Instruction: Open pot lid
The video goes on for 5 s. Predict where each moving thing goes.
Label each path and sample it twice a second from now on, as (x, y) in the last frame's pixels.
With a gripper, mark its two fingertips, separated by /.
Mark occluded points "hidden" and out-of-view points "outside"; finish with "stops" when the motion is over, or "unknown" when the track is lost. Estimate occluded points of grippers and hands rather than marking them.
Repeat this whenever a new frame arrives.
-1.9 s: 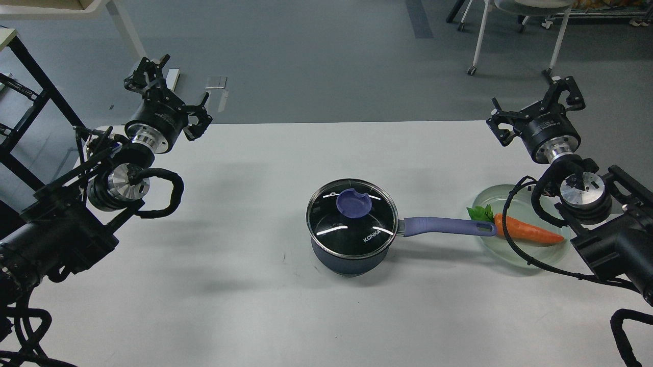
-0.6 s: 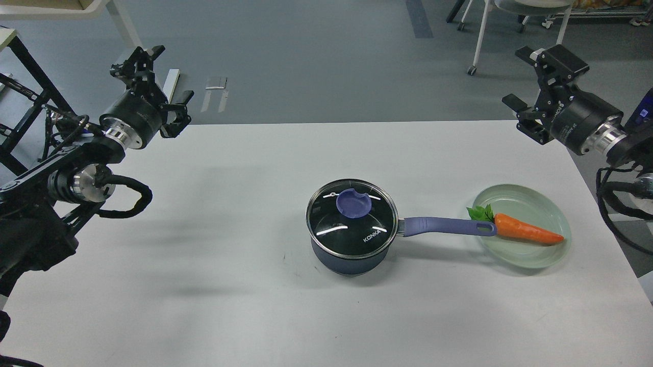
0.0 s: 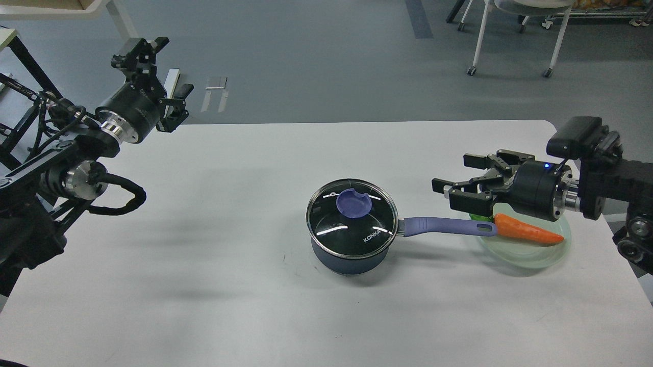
glass lid with purple knob: (352, 218) (352, 218) (352, 217) (355, 211) (357, 206) (360, 201) (362, 198) (361, 197) (361, 196) (359, 197) (352, 202)
blue saucepan with long handle: (365, 229) (365, 229) (366, 229) (368, 224) (370, 220) (372, 216) (374, 213) (373, 212) (373, 211) (372, 212) (365, 217)
robot's left gripper: (162, 40)/(186, 82) (165, 36)/(187, 79) (166, 32)/(188, 76) (157, 22)/(180, 68) (156, 18)/(179, 63) (150, 14)/(173, 61) (150, 13)/(173, 59) (290, 90)/(270, 104) (335, 167)/(306, 141) (356, 181)/(329, 152) (368, 194)/(342, 163)
robot's right gripper: (434, 180)/(463, 159) (439, 242)/(459, 210) (442, 235)/(455, 216) (438, 246)/(447, 231) (437, 245)/(452, 221) (438, 245)/(448, 229) (438, 243)/(444, 233) (437, 241)/(443, 232) (437, 239)/(443, 230) (436, 240)/(441, 231) (429, 241)/(434, 233)

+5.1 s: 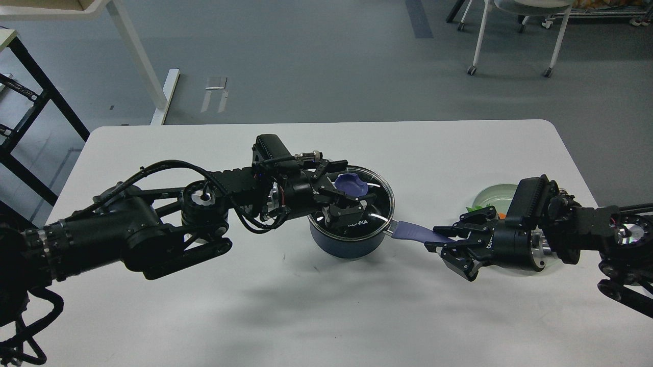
glass lid with purple knob: (351, 203) (347, 206) (344, 197) (341, 185) (301, 181) (236, 219) (184, 250) (190, 250) stops
robot's left gripper: (372, 197)/(346, 166) (365, 199)/(339, 169) (363, 199)/(344, 178) (360, 198)/(344, 181) (280, 160)/(264, 146) (193, 221)/(177, 209) (194, 242)/(174, 226) (198, 245)/(171, 224) (173, 146)/(143, 150) (145, 93)/(128, 118) (135, 63)/(131, 98)
robot's right gripper: (428, 244)/(433, 236) (426, 246)/(430, 237) (426, 245)/(431, 237) (426, 246)/(431, 237) (428, 245)/(433, 236) (428, 244)/(433, 235) (427, 242)/(432, 233) (428, 246)/(433, 236) (427, 255)/(444, 222) (426, 202)/(448, 177) (481, 52)/(489, 76)

